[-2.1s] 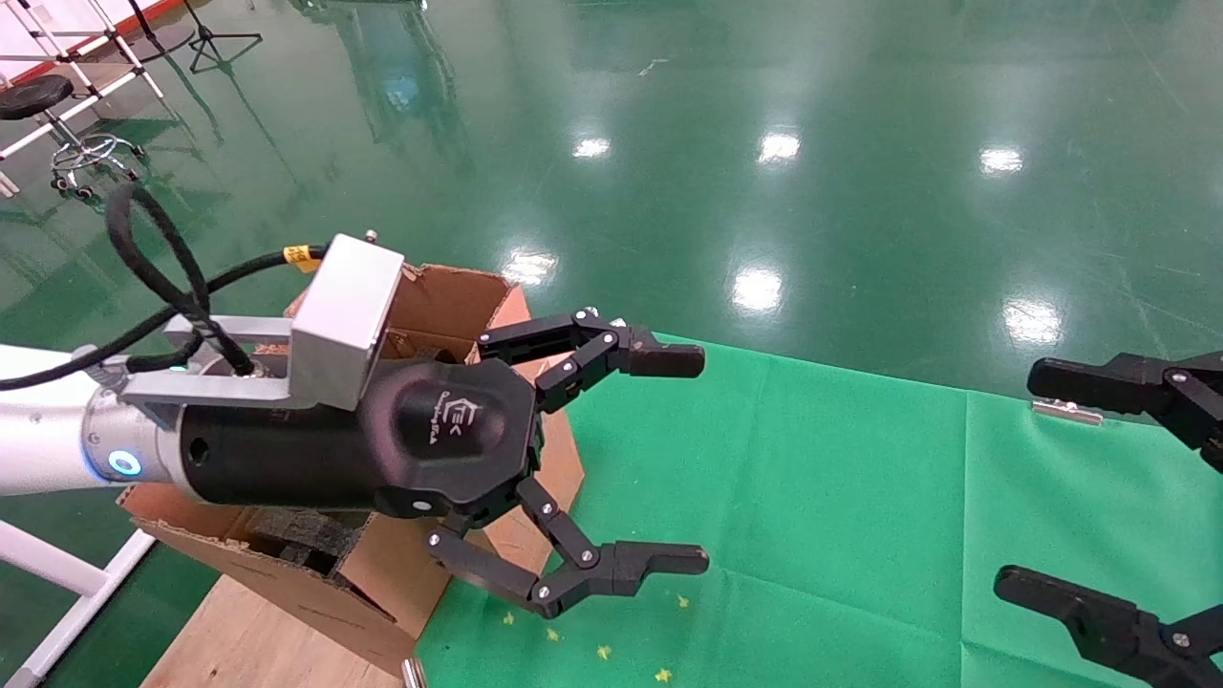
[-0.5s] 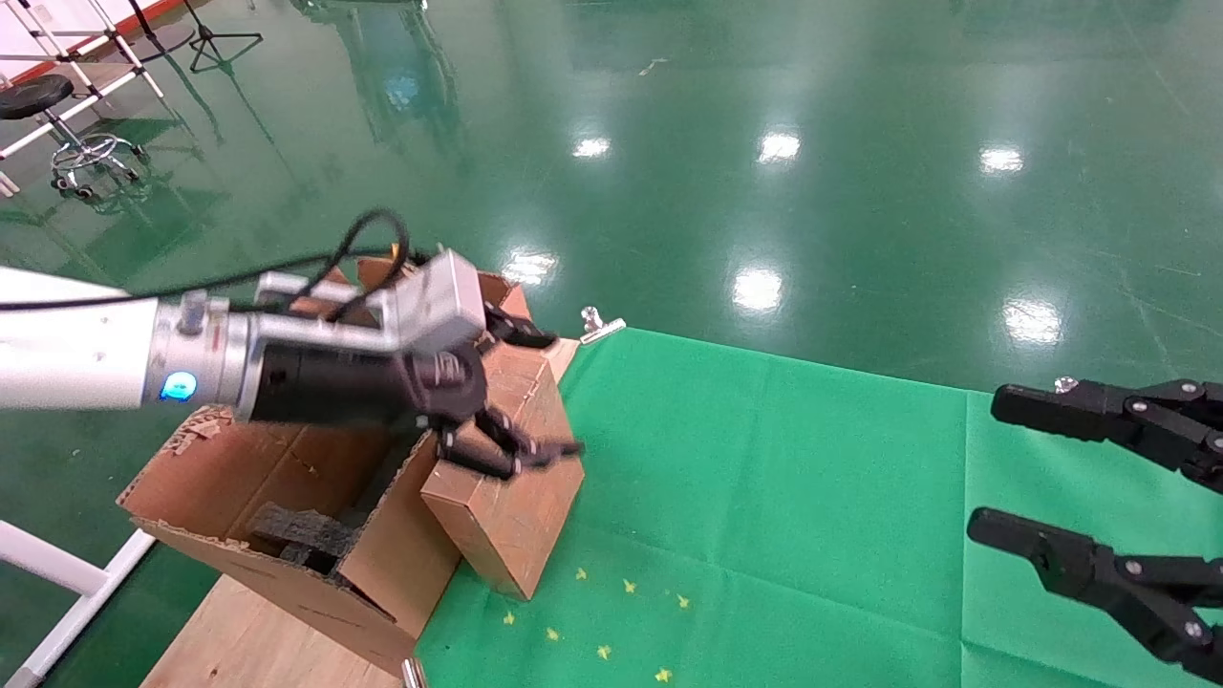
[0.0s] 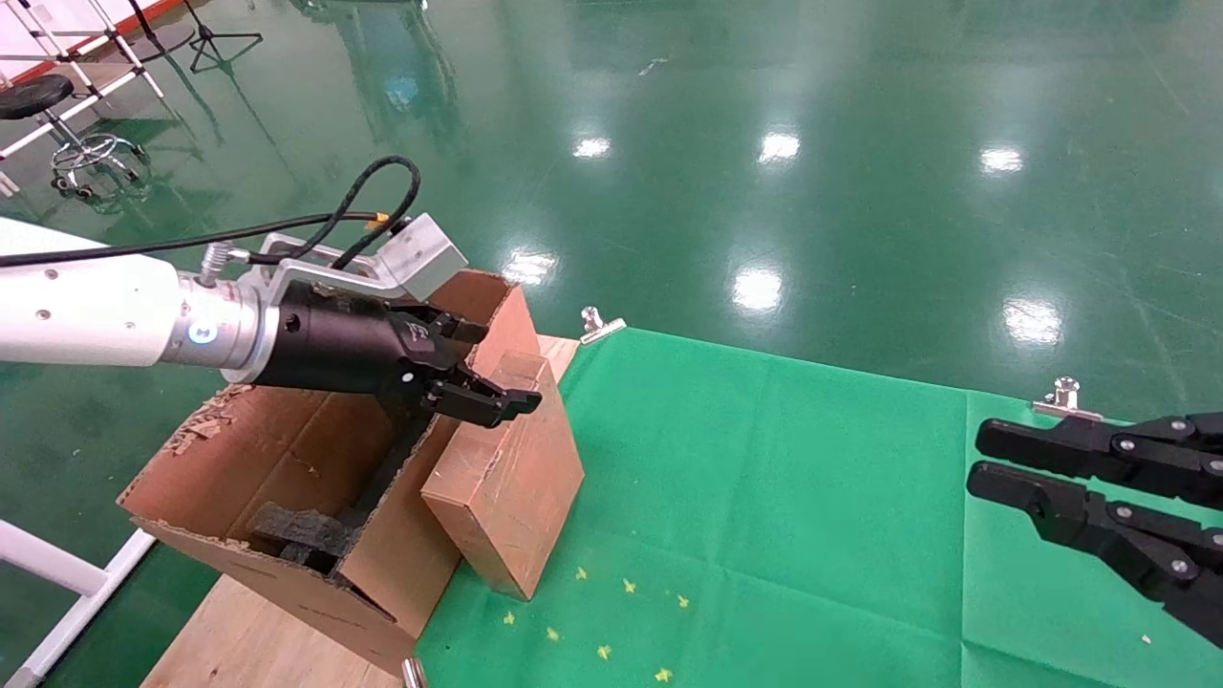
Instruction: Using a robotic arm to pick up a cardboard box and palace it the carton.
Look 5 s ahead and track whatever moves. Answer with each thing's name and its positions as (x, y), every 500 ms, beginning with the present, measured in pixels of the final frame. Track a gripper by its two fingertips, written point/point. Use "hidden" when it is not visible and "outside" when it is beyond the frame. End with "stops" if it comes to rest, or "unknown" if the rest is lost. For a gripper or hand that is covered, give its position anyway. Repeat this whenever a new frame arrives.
small brown cardboard box: (503, 476) (503, 476) (503, 476) (503, 476) (498, 476) (505, 424) (403, 174) (283, 320) (273, 404) (287, 429) (298, 443)
robot's left gripper: (540, 399)/(504, 339) (542, 422)/(504, 366) (535, 438)/(498, 383) (533, 433)/(496, 379) (534, 428)/(505, 386) (527, 356)/(513, 331) (379, 166)/(362, 144) (273, 285)/(257, 267) (279, 344)/(263, 332) (294, 399)/(279, 390) (307, 420)/(293, 413)
robot's right gripper: (1188, 568)/(1196, 510) (1187, 543)/(1189, 530) (1187, 542)/(1188, 531) (1187, 547)/(1190, 526) (1191, 582)/(1203, 499) (1220, 646)/outside outside stops

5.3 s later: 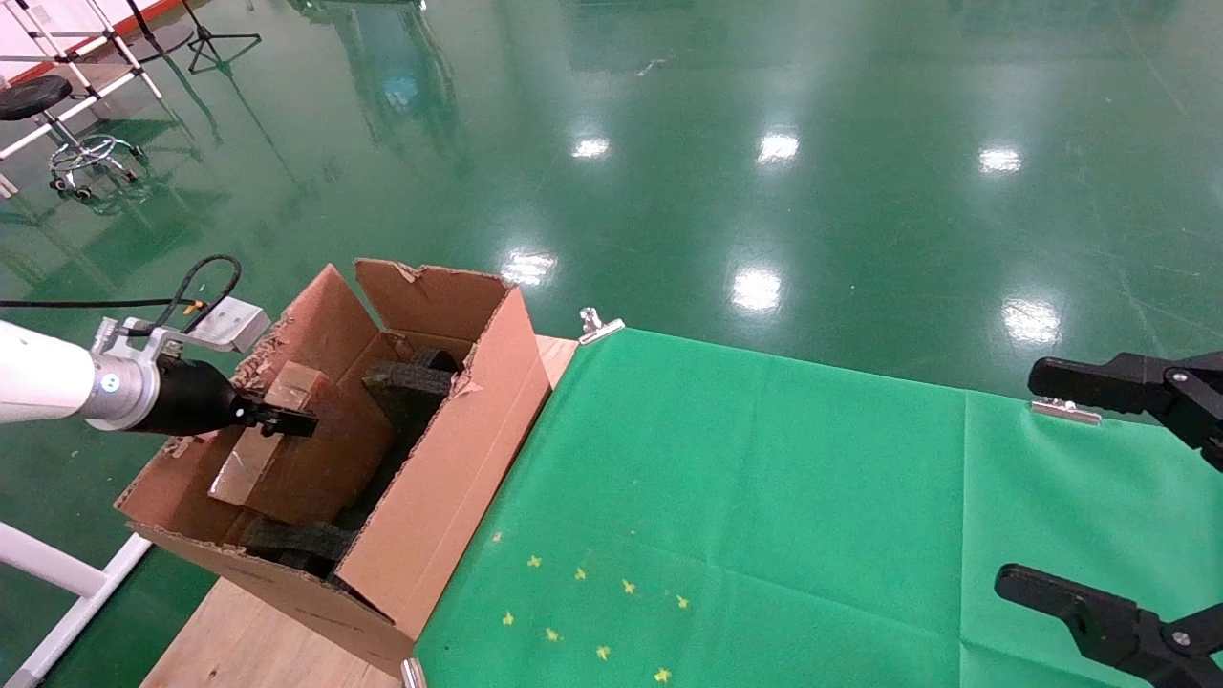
small brown cardboard box: (304, 451) (335, 468) (354, 478) (354, 478) (354, 478) (354, 478) (354, 478) (354, 478) hidden (354, 478) (354, 478)
robot's left gripper: (307, 420)/(293, 413) (315, 423)/(287, 408) (381, 358)/(345, 330) (400, 332)/(365, 292) (416, 318)/(381, 275) (476, 297)/(443, 242) (551, 317)/(525, 242) (634, 408)/(620, 293) (687, 567)/(692, 386) (685, 558)/(688, 381) (682, 546)/(685, 374)

